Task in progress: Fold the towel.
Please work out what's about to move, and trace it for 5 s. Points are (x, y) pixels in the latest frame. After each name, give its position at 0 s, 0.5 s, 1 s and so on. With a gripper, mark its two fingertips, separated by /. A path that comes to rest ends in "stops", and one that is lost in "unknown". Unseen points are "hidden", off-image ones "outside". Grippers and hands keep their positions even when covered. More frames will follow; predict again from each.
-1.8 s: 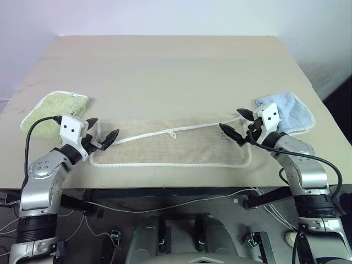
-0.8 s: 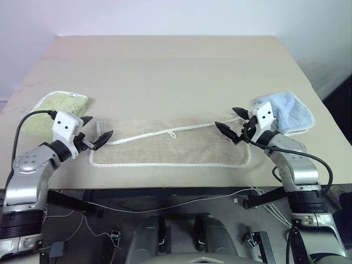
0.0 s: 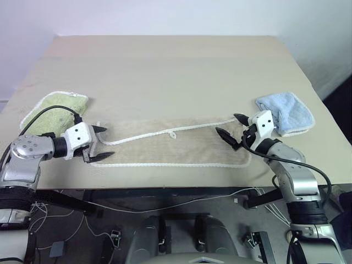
beige towel: (171, 141) (171, 141) (171, 141) (171, 141) (171, 141) (171, 141) (171, 141) (171, 141) (170, 125) (166, 80) (172, 116)
left gripper: (107, 129)/(115, 152) (109, 119)/(112, 143) (103, 115)/(103, 139) (111, 113)/(113, 138) (113, 120)/(115, 137) (112, 129)/(114, 137) (114, 135)/(115, 139) (115, 137)/(115, 141) (109, 98)/(110, 101) (87, 70)/(89, 72) (88, 125)/(90, 128)
right gripper: (233, 114)/(216, 127) (235, 114)/(217, 127) (235, 114)/(217, 127) (235, 114)/(217, 127) (237, 110)/(220, 126) (239, 106)/(224, 126) (236, 104)/(228, 123) (233, 110)/(231, 119) (238, 85)/(239, 88) (252, 65)/(252, 68) (261, 120)/(260, 123)

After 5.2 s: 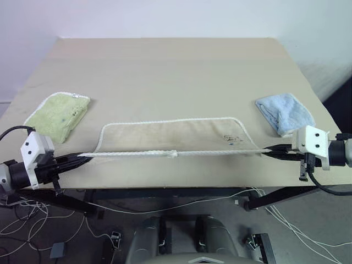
beige towel: (175, 138) (173, 135) (171, 134) (171, 133) (171, 133) (171, 133) (171, 133) (171, 132) (184, 130) (179, 129) (168, 133)
left gripper: (91, 155)/(93, 157) (98, 127)/(100, 129) (105, 129)/(107, 131) (94, 116)/(103, 121) (80, 101)/(97, 110) (103, 100)/(118, 112) (134, 123)/(145, 137) (136, 125)/(147, 140) (137, 125)/(149, 140) (139, 126)/(150, 140) (142, 130)/(153, 144)
right gripper: (264, 148)/(262, 152) (245, 120)/(244, 124) (237, 113)/(237, 116) (248, 106)/(240, 117) (261, 100)/(245, 121) (227, 136)/(229, 141) (232, 124)/(238, 139) (235, 123)/(237, 129) (256, 117)/(257, 120) (216, 107)/(216, 109) (184, 136)/(185, 138)

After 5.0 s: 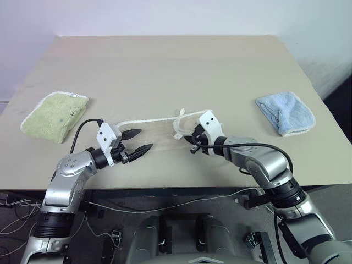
beige towel: (168, 133) (168, 133) (168, 133) (168, 133) (168, 133) (166, 132) (159, 130) (150, 123) (161, 129) stops
left gripper: (142, 130)/(153, 144) (140, 135)/(152, 146) (136, 146)/(149, 152) (135, 155)/(146, 156) (135, 137)/(137, 139) (126, 133)/(128, 135) (116, 128)/(118, 130) (120, 95)/(123, 97) (176, 133)/(177, 135) (175, 124)/(185, 129) (139, 112)/(149, 115)
right gripper: (184, 136)/(185, 138) (193, 126)/(186, 132) (197, 120)/(193, 123) (188, 126)/(186, 128) (191, 107)/(189, 109) (194, 107)/(192, 109) (195, 107)/(194, 109) (197, 106)/(196, 108) (202, 108)/(200, 111) (202, 109)/(201, 111) (190, 107)/(188, 109)

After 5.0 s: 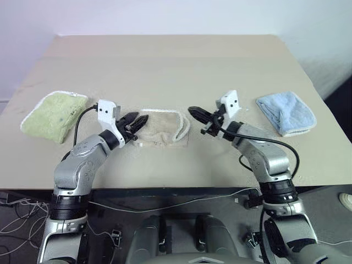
beige towel: (161, 129) (161, 131) (161, 131) (159, 131) (156, 130) (155, 130) (195, 106) (268, 80) (300, 104) stops
left gripper: (139, 112)/(149, 115) (158, 126)/(160, 128) (132, 116)/(134, 117) (123, 122)/(125, 124) (124, 125)/(125, 127) (124, 125)/(127, 127) (131, 124)/(133, 126) (144, 124)/(145, 126) (152, 125)/(153, 128) (147, 125)/(148, 127) (139, 123)/(141, 124)
right gripper: (190, 107)/(188, 109) (171, 129)/(169, 131) (190, 120)/(183, 125) (184, 125)/(178, 128) (168, 127)/(168, 130) (165, 129)/(167, 131) (205, 104)/(206, 107) (274, 79)/(275, 83) (303, 112)/(303, 115) (285, 101)/(276, 105) (262, 92)/(240, 95)

